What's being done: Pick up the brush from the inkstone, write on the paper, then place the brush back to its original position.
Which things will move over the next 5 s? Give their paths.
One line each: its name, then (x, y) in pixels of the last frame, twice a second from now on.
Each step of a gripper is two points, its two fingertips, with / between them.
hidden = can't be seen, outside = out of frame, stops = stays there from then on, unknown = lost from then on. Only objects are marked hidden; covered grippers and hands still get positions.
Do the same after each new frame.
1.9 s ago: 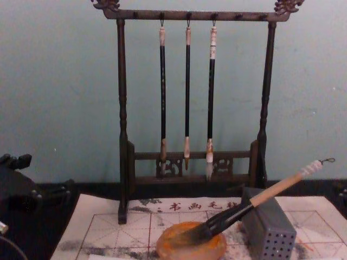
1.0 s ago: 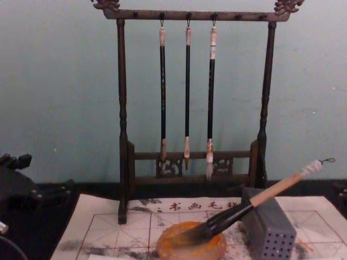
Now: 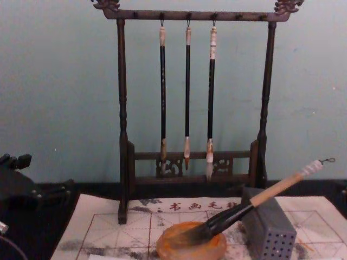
robot's right gripper: (340, 183)/outside (340, 184)/outside (317, 174)/outside (309, 164)/(330, 190) (306, 159)/(321, 189) (293, 160)/(307, 191) (289, 158)/(303, 189) (288, 158)/(302, 189) (288, 158)/(302, 189) (289, 160)/(301, 188) (292, 167)/(298, 182)

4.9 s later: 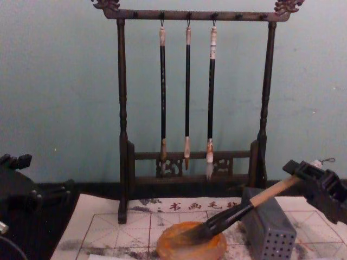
large calligraphy brush with wooden handle: (245, 206) (245, 206) (245, 204) (247, 196) (253, 189) (261, 188) (270, 199) (283, 214) (294, 218) (296, 217) (299, 217)
robot's right gripper: (291, 165)/(299, 183) (295, 172)/(298, 178) (295, 172)/(298, 178) (299, 161)/(301, 167) (306, 149)/(308, 155) (315, 133)/(317, 139) (315, 140)/(317, 145) (323, 147)/(325, 151) (331, 149)/(333, 151) (330, 146)/(333, 147) (332, 145)/(334, 145)

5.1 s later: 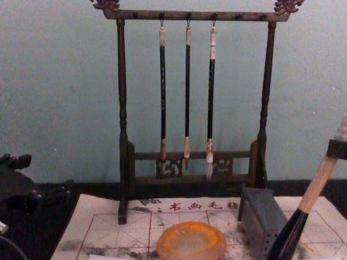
large calligraphy brush with wooden handle: (300, 217) (299, 226) (299, 232) (307, 230) (315, 224) (323, 211) (321, 194) (304, 181) (281, 174) (261, 178) (251, 184)
robot's right gripper: (332, 146)/(334, 146) (329, 156)/(331, 156) (330, 162)/(332, 162) (338, 162)/(340, 162) outside outside outside outside (329, 117)/(332, 121) (308, 130)/(312, 135) (300, 140)/(303, 145)

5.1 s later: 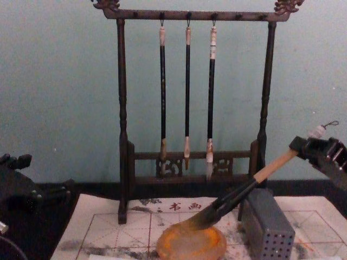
large calligraphy brush with wooden handle: (249, 185) (241, 194) (241, 197) (241, 199) (242, 202) (244, 203) (245, 204) stops
robot's right gripper: (297, 142)/(301, 148) (289, 152)/(293, 157) (288, 157)/(292, 162) (288, 161)/(292, 166) (290, 166)/(294, 171) (295, 169)/(299, 175) (295, 170)/(298, 176) (294, 170)/(298, 176) (293, 168)/(299, 177) (287, 161)/(302, 183) (285, 157)/(305, 187)

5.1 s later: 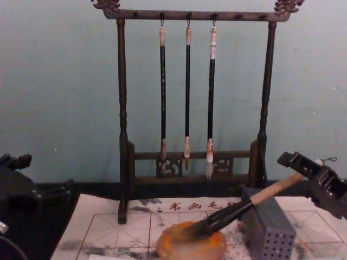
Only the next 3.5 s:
robot's right gripper: (285, 157)/(305, 187) (289, 156)/(309, 185) (293, 178)/(321, 193) (310, 192)/outside (307, 198)/(346, 199) stops

